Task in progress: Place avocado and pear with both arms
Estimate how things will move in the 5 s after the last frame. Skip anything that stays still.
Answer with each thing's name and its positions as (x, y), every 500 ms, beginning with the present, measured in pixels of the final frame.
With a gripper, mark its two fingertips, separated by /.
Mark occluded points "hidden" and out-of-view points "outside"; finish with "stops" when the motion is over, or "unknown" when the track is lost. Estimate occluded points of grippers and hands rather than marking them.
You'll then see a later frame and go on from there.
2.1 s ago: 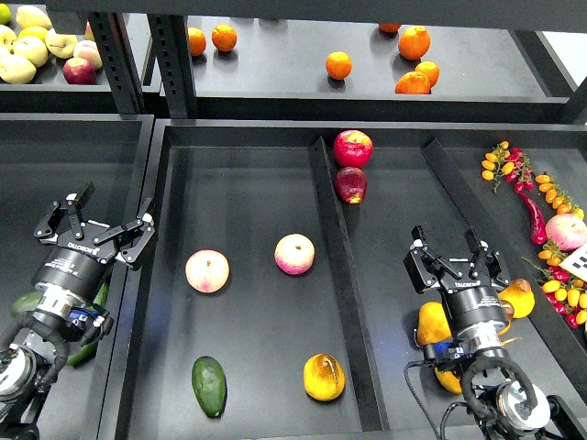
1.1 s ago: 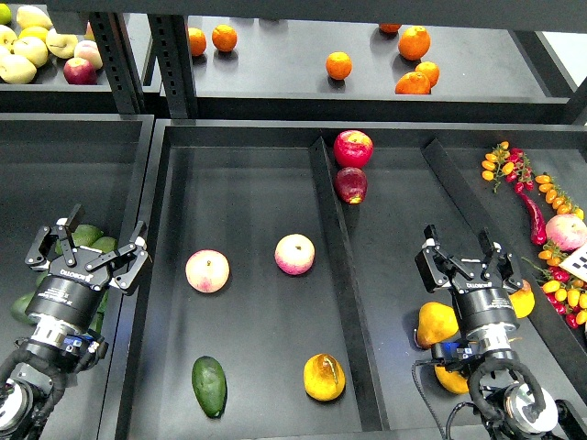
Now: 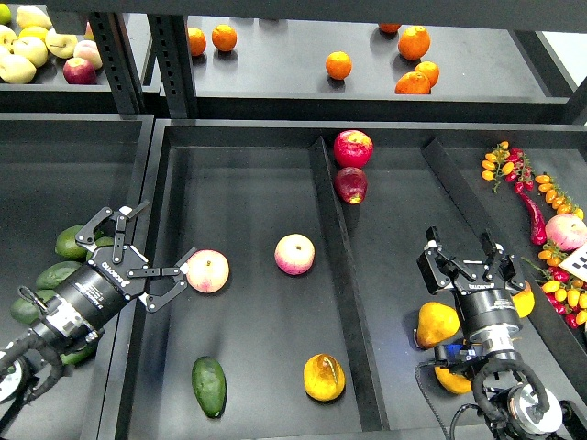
robot's left gripper: (159, 211)/(199, 256) (198, 243)/(199, 301) (244, 280)/(209, 322) (275, 333)/(224, 353) (245, 379)/(191, 381) (219, 377)/(167, 377) (223, 384)/(172, 388) (211, 378)/(163, 385) (208, 384)/(170, 392) (210, 404)/(196, 408) (226, 393)/(215, 397)
robot's right gripper: (478, 240)/(430, 235) (479, 242)/(432, 237) (489, 217)/(443, 210) (486, 192)/(440, 185) (484, 174)/(438, 166) (492, 172)/(446, 164) (494, 173)/(448, 164) (494, 176)/(449, 167) stops

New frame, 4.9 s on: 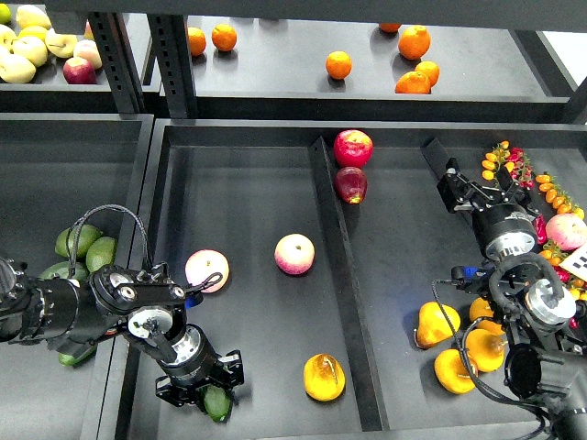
green avocado: (214, 398) (235, 335) (119, 259) (73, 288) (66, 314) (64, 323) (66, 321) (57, 330) (41, 342) hidden hidden
robot's left gripper: (219, 401)/(208, 404) (219, 313)/(209, 317) (113, 264)/(101, 271) (72, 296)/(58, 306) (70, 322)/(49, 335) (77, 326)/(42, 349) (90, 283)/(49, 314) (94, 185)/(82, 232) (123, 195)/(145, 240) (133, 209)/(175, 240) (114, 235)/(161, 261)
robot's right gripper: (495, 179)/(449, 169) (491, 173)/(445, 164) (489, 168)/(443, 160) (484, 157)/(437, 149) (477, 156)/(430, 149) (473, 156)/(427, 149) (473, 157)/(426, 150) (455, 179)/(409, 175) (431, 211)/(387, 215) (426, 212)/(381, 218) (426, 223)/(382, 230)

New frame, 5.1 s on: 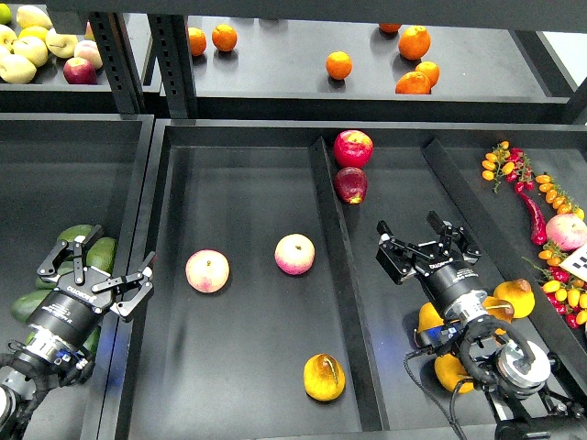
robot's left gripper: (111, 225)/(160, 251) (95, 220)/(147, 246) (107, 227)/(157, 254) (110, 226)/(159, 254) (117, 227)/(166, 256) (120, 228)/(168, 256) (127, 229)/(175, 258) (132, 230)/(179, 260) stops
robot's right gripper: (427, 224)/(382, 231) (407, 224)/(367, 253) (385, 239)/(360, 286) (371, 295)/(361, 349) (358, 338)/(354, 392) (355, 352)/(353, 405) (350, 348)/(347, 399) (333, 350)/(329, 395) (326, 354)/(322, 387) (327, 356)/(324, 386) (329, 358)/(327, 393)

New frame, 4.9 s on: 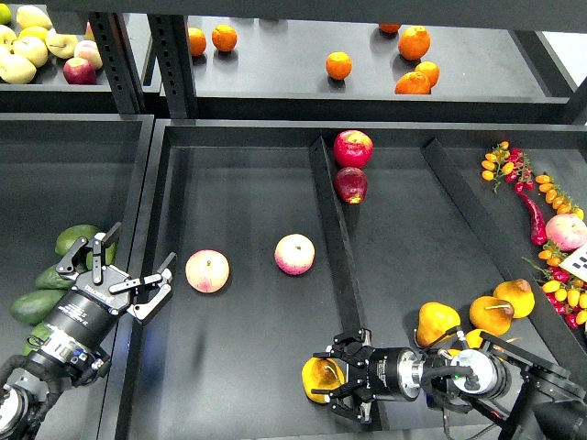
yellow pear: (323, 379) (323, 380) (326, 385) (326, 371) (324, 336) (324, 335) (421, 358) (415, 373) (422, 375) stops
robot's right gripper: (329, 357)/(326, 393) (331, 362)/(329, 387) (329, 368)/(329, 377) (325, 356)/(324, 362) (344, 302)/(342, 308) (428, 278)/(425, 284) (435, 345)/(433, 352) (418, 359)/(416, 367) (431, 352)/(424, 377) (438, 340)/(425, 381) (444, 294)/(428, 338)

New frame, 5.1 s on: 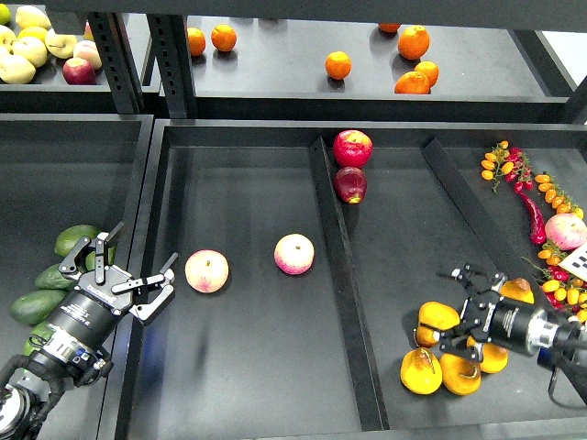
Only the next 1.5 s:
robot's left gripper: (137, 229)/(184, 260) (137, 229)/(184, 260) (140, 226)/(187, 257) (137, 206)/(186, 236)
robot's right gripper: (448, 272)/(430, 317) (438, 169)/(401, 207) (406, 135)/(360, 159) (458, 158)/(406, 169)

